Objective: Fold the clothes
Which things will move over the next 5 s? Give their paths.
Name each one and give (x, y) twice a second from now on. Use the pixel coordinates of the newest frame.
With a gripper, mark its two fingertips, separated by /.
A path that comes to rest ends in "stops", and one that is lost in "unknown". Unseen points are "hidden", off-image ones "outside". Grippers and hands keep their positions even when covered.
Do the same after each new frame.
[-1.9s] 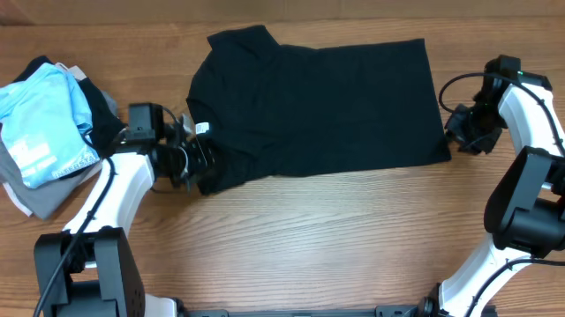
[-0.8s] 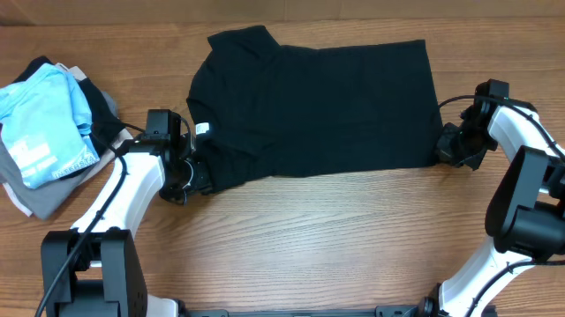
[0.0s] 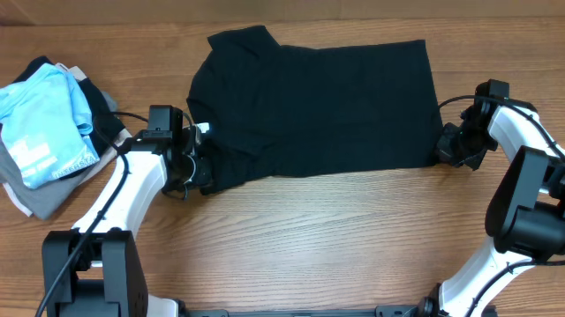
black t-shirt: (313, 109) (313, 109) (308, 116) (306, 130) (310, 146) stops
robot's left gripper: (202, 180)/(213, 177) (204, 183)/(215, 180) (203, 189)/(203, 189) (183, 217)/(183, 217) (174, 218)/(183, 216) (192, 187)/(208, 183) (213, 182)/(232, 178) stops
robot's right gripper: (440, 160)/(440, 161) (440, 161)/(440, 161) (439, 161)/(439, 162) (441, 181)/(441, 181) (447, 192)/(449, 193) (442, 158)/(452, 165) (428, 143)/(439, 148) (426, 149)/(435, 153) (430, 152)/(430, 152) (425, 143)/(439, 151) (422, 148)/(432, 153)

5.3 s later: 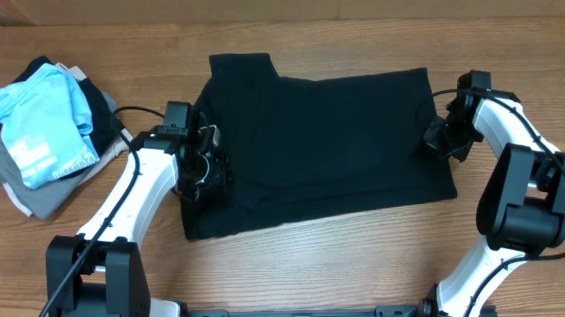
black t-shirt: (313, 148) (314, 145) (314, 145) (314, 145) (316, 147) (319, 150) (321, 153) (322, 156) stops
robot's left gripper: (216, 183)/(232, 180) (216, 183)/(232, 180) (220, 181)/(232, 178) (220, 199)/(231, 197) (220, 201)/(233, 198) (221, 198)/(234, 196) (221, 198)/(233, 196) (220, 194)/(232, 192) (208, 114)/(243, 111) (213, 73)/(240, 66) (233, 69)/(256, 61)
robot's right gripper: (427, 152)/(427, 152) (433, 134)/(434, 134) (446, 150)/(453, 154) (434, 189)/(441, 192) (440, 189)/(452, 195) (445, 181)/(446, 181) (457, 207)/(457, 208) (446, 196)/(468, 210) (450, 131)/(483, 154) (443, 120)/(475, 142) (443, 121)/(474, 143)

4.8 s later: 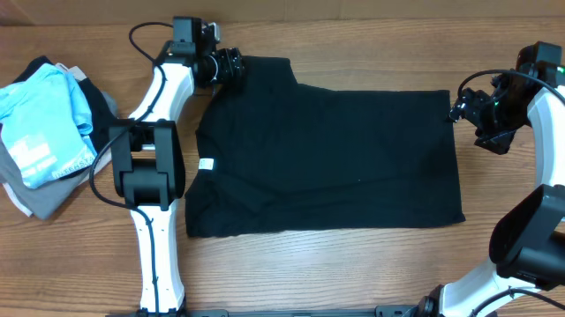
black t-shirt: (323, 158) (323, 157) (323, 157) (323, 157) (323, 158) (323, 158) (323, 158) (324, 162) (325, 173) (326, 181) (326, 186)
robot's left gripper: (225, 73)/(249, 64) (240, 64)/(253, 58) (254, 65)/(254, 64) (245, 60)/(245, 60) (241, 66)/(241, 66) (239, 66)/(239, 66) (239, 67)/(239, 67) (234, 73)/(234, 73) (232, 117)/(232, 117) (247, 143)/(247, 143) (241, 173)/(242, 173)
robot's right gripper: (443, 120)/(475, 142) (443, 123)/(474, 145) (449, 119)/(472, 134) (443, 86)/(473, 101) (426, 87)/(453, 100) (431, 84)/(456, 97) (442, 96)/(442, 97) (461, 94)/(461, 94) (469, 128)/(469, 128) (472, 146)/(472, 146) (474, 167)/(474, 167)

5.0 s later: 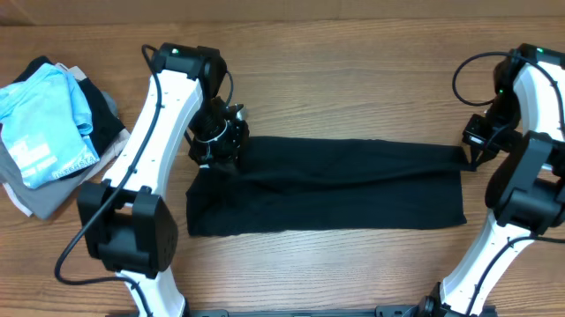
black t-shirt: (326, 186) (326, 188) (326, 189) (326, 189) (326, 189) (326, 189) (326, 189) (326, 189) (327, 188) (332, 184) (309, 188)
robot's left gripper: (241, 173)/(242, 173) (229, 203)/(229, 203) (218, 211)/(219, 211) (217, 205)/(217, 205) (224, 168)/(224, 168) (211, 169)/(229, 165) (212, 170)/(227, 166) (211, 166)/(228, 163) (212, 166)/(228, 163) (195, 164)/(216, 155) (197, 164)/(219, 155)
robot's right gripper: (474, 167)/(474, 167) (469, 187)/(470, 187) (469, 193)/(470, 193) (467, 206)/(468, 206) (465, 201)/(466, 201) (463, 200)/(467, 201) (463, 163)/(493, 181) (440, 186)/(470, 204) (445, 199)/(445, 199) (446, 163)/(446, 163) (366, 169)/(366, 169)

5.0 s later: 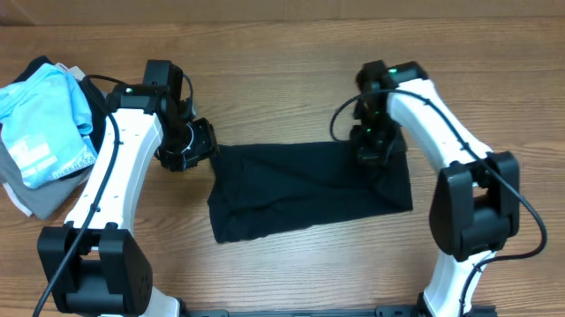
black t-shirt: (309, 188) (307, 188) (307, 188) (305, 187) (305, 187) (305, 187) (280, 182) (241, 172) (254, 169) (263, 172) (261, 170)
robot's left gripper: (197, 164)/(219, 155) (197, 165)/(219, 156) (195, 170)/(221, 160) (194, 173)/(221, 162) (194, 183)/(226, 173) (208, 200)/(242, 194) (235, 200)/(241, 200) (171, 163)/(175, 162) (236, 140)/(241, 140) (276, 171)/(280, 172) (241, 139)/(257, 139)
robot's right gripper: (369, 168)/(369, 168) (356, 178)/(361, 178) (350, 178)/(367, 177) (335, 194)/(347, 194) (338, 176)/(353, 175) (355, 158)/(373, 159) (356, 159)/(372, 160) (389, 151)/(403, 154) (398, 151)/(412, 155) (398, 153)/(412, 156) (366, 147)/(385, 151)

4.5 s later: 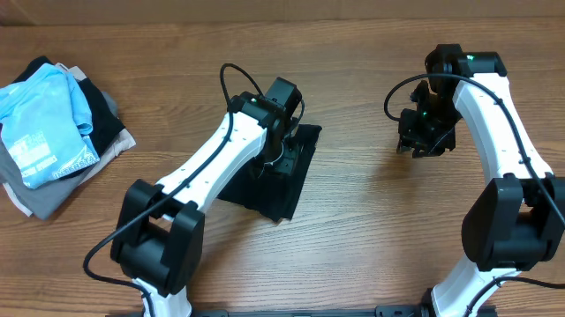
black t-shirt: (263, 172) (261, 170) (258, 169) (257, 167) (263, 164) (282, 152) (281, 152) (285, 155) (290, 160) stops
robot's left gripper: (276, 172)/(279, 172) (236, 136)/(253, 136) (215, 154)/(237, 152) (212, 166)/(236, 164) (207, 191)/(227, 190) (220, 148)/(250, 147) (229, 121)/(257, 119) (230, 169)/(242, 168) (230, 187)/(242, 186) (242, 120)/(277, 119) (286, 142)/(304, 142)
robot's right gripper: (398, 153)/(412, 156) (361, 147)/(380, 150) (297, 180)/(320, 179) (284, 192)/(310, 192) (302, 177)/(306, 178) (328, 134)/(343, 134) (315, 157)/(328, 158) (308, 183)/(322, 184) (347, 159)/(364, 159) (348, 141)/(374, 140) (350, 145)/(375, 144)

